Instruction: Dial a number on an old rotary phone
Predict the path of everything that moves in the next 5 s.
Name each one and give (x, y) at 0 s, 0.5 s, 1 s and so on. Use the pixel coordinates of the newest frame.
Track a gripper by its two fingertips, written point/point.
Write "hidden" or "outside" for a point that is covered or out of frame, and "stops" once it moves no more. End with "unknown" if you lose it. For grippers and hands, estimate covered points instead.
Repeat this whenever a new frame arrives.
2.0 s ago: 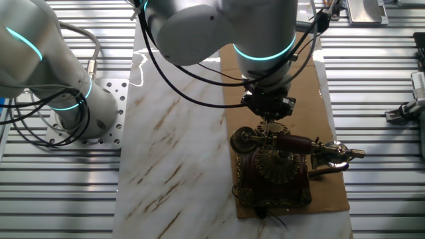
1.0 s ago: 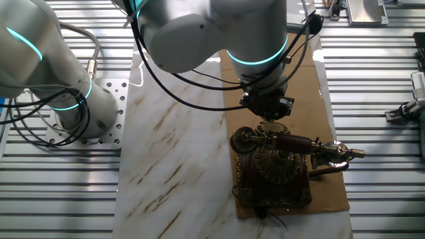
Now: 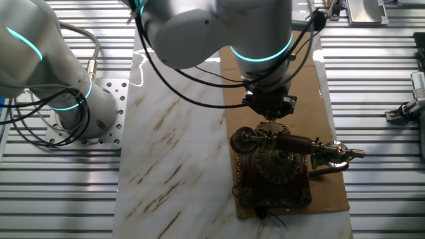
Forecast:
dark screwdriver with green cap: (270, 116) (278, 112) (285, 108) (289, 99) (289, 95) (287, 95) (286, 96) (285, 99) (283, 104) (284, 111) (283, 113)
gripper: (270, 117)/(273, 118) (278, 113)/(281, 114) (285, 107)/(288, 107) (287, 101)/(290, 101) (286, 98)/(289, 98) (285, 98)/(287, 98) (284, 97)/(286, 98) (283, 101)/(286, 101) (282, 106)/(285, 106) (283, 112)/(286, 112) (281, 115)/(284, 115)

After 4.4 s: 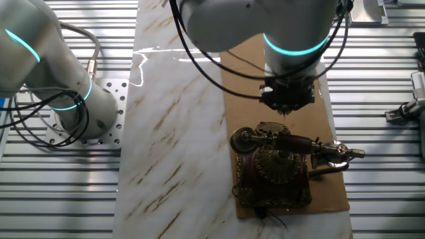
dark screwdriver with green cap: (284, 110) (283, 112) (282, 114) (280, 116) (278, 117) (275, 118) (272, 119) (270, 119) (267, 119) (270, 116) (278, 110)
gripper: (283, 111)/(286, 111) (282, 115)/(285, 115) (280, 116)/(283, 116) (280, 116)/(283, 116) (277, 117)/(280, 117) (275, 119)/(278, 119) (271, 121)/(274, 121) (268, 121)/(270, 122) (267, 121)/(269, 121) (269, 118)/(272, 118) (277, 112)/(280, 112)

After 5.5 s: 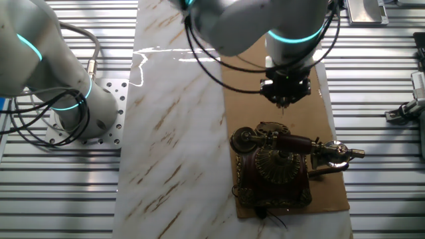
dark screwdriver with green cap: (283, 102) (283, 98) (285, 97) (284, 100) (284, 105) (284, 108) (284, 109) stops
gripper: (281, 105)/(284, 105) (282, 104)/(285, 104) (282, 105)/(285, 105) (282, 107)/(284, 107) (281, 115)/(283, 115) (281, 116)/(284, 116) stops

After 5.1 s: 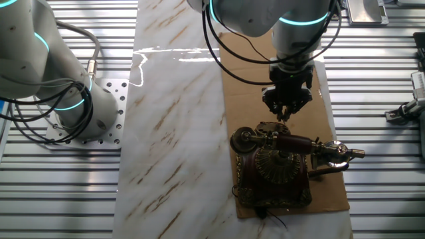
dark screwdriver with green cap: (284, 112) (282, 112) (281, 113) (281, 113) (281, 114) (277, 114) (273, 115) (268, 116) stops
gripper: (281, 119)/(284, 119) (280, 120)/(283, 120) (280, 120)/(282, 120) (280, 121)/(283, 121) (280, 121)/(283, 121) (280, 121)/(283, 121) (278, 121)/(285, 120) (278, 119)/(285, 119) (281, 110)/(288, 111) (282, 102)/(289, 102) (281, 98)/(288, 98)

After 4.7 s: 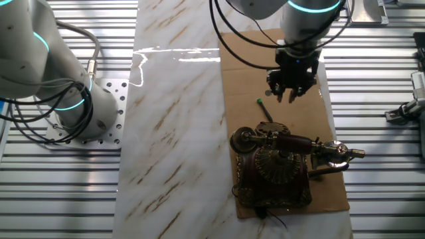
gripper: (282, 100)/(289, 100) (281, 95)/(288, 96) (277, 97)/(284, 98) (277, 97)/(284, 98) (271, 101)/(278, 102) (264, 105)/(271, 105) stops

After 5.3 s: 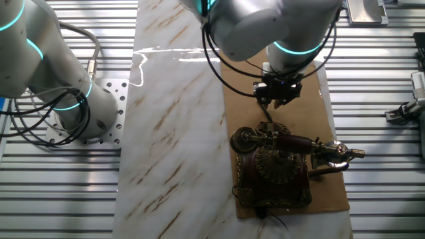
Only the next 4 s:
dark screwdriver with green cap: (268, 115) (268, 115) (266, 114) (264, 114) (270, 109) (276, 104) (281, 99) stops
gripper: (268, 107)/(274, 107) (266, 108)/(273, 108) (263, 109)/(270, 109) (264, 108)/(270, 108) (268, 106)/(270, 106) (276, 101)/(277, 101) (281, 96)/(283, 97) (285, 94)/(287, 95) (282, 97)/(284, 97)

